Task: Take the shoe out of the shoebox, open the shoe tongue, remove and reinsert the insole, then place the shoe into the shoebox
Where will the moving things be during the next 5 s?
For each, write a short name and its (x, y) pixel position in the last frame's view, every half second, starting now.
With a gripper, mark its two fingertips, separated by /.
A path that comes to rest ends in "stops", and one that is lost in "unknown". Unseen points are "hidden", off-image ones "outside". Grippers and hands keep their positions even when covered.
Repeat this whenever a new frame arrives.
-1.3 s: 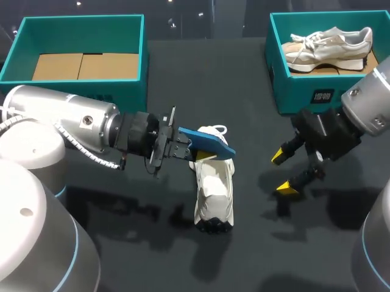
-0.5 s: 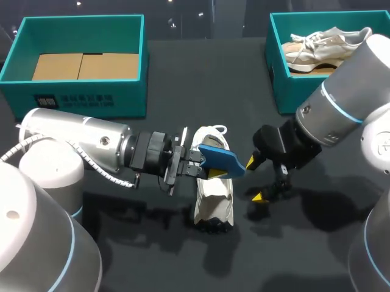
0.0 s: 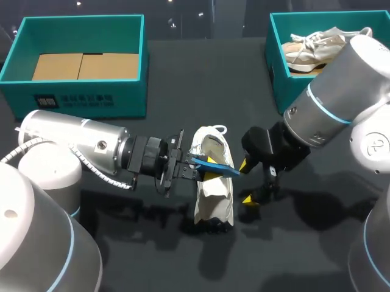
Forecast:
blue and black insole: (216, 169) (215, 170) (214, 172) (215, 174) (217, 177) (215, 179) (213, 178) (212, 177) (214, 179) (214, 179) (213, 176)
robot's left gripper: (223, 173)/(223, 176) (221, 174)/(220, 176) (219, 174)/(219, 176) (223, 179)/(223, 181) (227, 181)/(227, 183) (223, 183)/(223, 185) (217, 181)/(217, 183) (216, 178)/(216, 180) (219, 170)/(218, 182) (224, 166)/(223, 183) (222, 176)/(221, 178)

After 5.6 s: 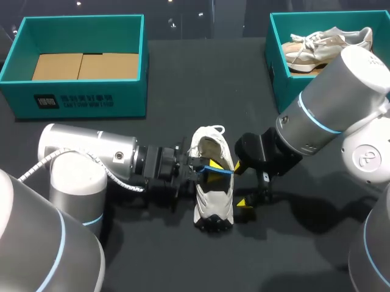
robot's left gripper: (222, 173)/(222, 176) (224, 172)/(223, 181) (222, 177)/(221, 179) (225, 172)/(224, 178) (223, 178)/(223, 180) (221, 178)/(220, 180) (224, 173)/(221, 185) (221, 184)/(220, 186) (224, 180)/(223, 183) (220, 176)/(215, 191) (208, 174)/(200, 189)
robot's right gripper: (240, 207)/(236, 178) (240, 207)/(236, 178) (240, 207)/(236, 178) (240, 207)/(236, 178) (240, 207)/(236, 178) (240, 207)/(236, 178) (240, 207)/(236, 178) (240, 207)/(236, 178) (240, 207)/(236, 178) (240, 207)/(236, 178) (261, 199)/(258, 170)

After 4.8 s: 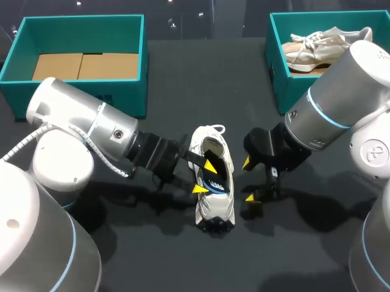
robot's left gripper: (214, 176)/(207, 190) (198, 171)/(188, 185) (169, 166)/(168, 167) (170, 161)/(170, 161) (174, 146)/(174, 146) (200, 159)/(200, 159) (211, 170)/(211, 170) (212, 187)/(212, 187) (216, 195)/(216, 195) (211, 200)/(211, 200) (217, 206)/(217, 206)
robot's right gripper: (249, 202)/(246, 173) (276, 194)/(271, 165) (281, 194)/(275, 165) (301, 187)/(297, 159) (314, 186)/(310, 157) stops

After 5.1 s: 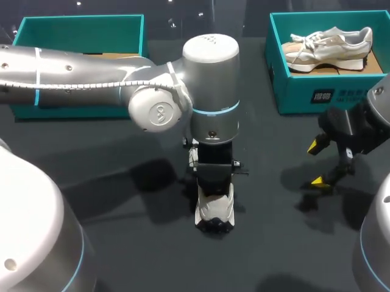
robot's left gripper: (218, 203)/(218, 203) (208, 209)/(208, 209) (218, 203)/(218, 203) (213, 207)/(213, 207) (217, 196)/(217, 196) (213, 182)/(210, 182) (225, 178)/(206, 178) (234, 170)/(200, 172) (231, 149)/(199, 152) (221, 137)/(207, 138) (220, 160)/(208, 161)

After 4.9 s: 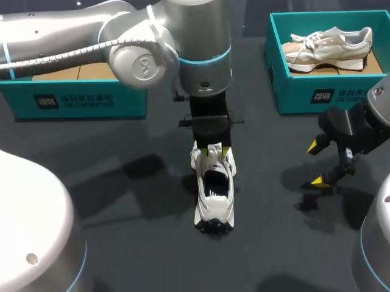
robot's left gripper: (221, 154)/(208, 155) (220, 170)/(211, 171) (220, 177)/(211, 178) (224, 158)/(202, 165) (224, 155)/(192, 174) (217, 154)/(197, 184) (213, 174)/(210, 207) (220, 187)/(222, 219) (221, 195)/(222, 227) (219, 204)/(220, 227) (219, 211)/(219, 231)

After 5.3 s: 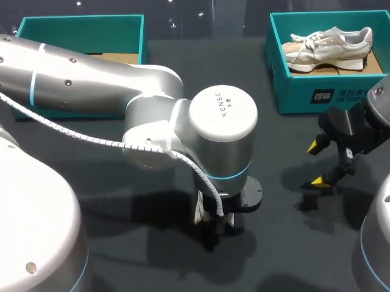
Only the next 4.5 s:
white sneaker with black heel: (214, 180) (214, 172) (199, 138) (179, 109) (160, 81) (141, 52) (110, 32) (89, 24) (69, 16) (56, 11)
robot's left gripper: (217, 213)/(218, 232) (218, 219)/(218, 225) (203, 182)/(204, 187) (195, 161)/(195, 166) (158, 106)/(158, 111) (141, 93)/(140, 97) (105, 65)/(105, 69) (50, 38)/(49, 42) (28, 34)/(25, 37) (25, 34)/(20, 37)

